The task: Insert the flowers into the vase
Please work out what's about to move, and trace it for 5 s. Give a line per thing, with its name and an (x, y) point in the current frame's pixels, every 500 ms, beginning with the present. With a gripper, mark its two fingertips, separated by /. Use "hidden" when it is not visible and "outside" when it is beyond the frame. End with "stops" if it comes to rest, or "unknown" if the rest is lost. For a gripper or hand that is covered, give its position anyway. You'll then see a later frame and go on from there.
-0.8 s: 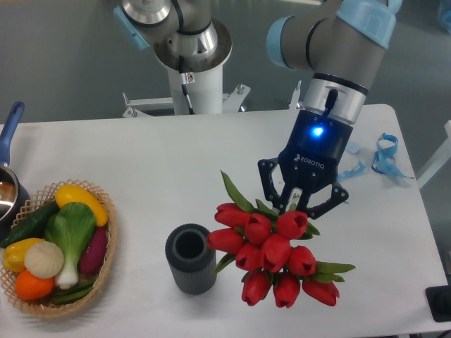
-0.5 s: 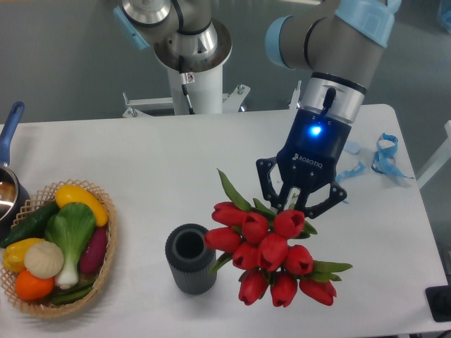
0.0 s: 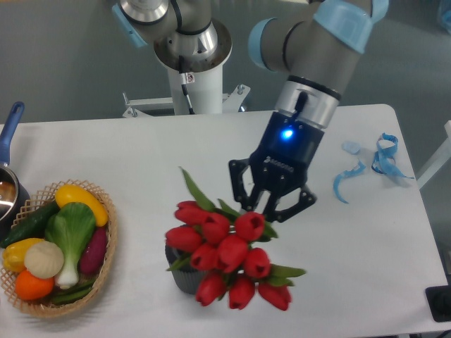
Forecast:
red tulip bouquet: (233, 251) (156, 236) (141, 231) (127, 226) (150, 229) (163, 237) (182, 241) (183, 241) (197, 233) (217, 227) (199, 218)
gripper: (247, 237)/(247, 237) (182, 236)/(182, 236) (141, 238)/(141, 238) (145, 241)/(145, 241) (164, 240)/(164, 240) (167, 245)/(167, 245) (188, 247)/(188, 247) (192, 252)/(184, 243) (218, 257)/(187, 221) (237, 247)/(203, 213) (234, 241)/(202, 210)

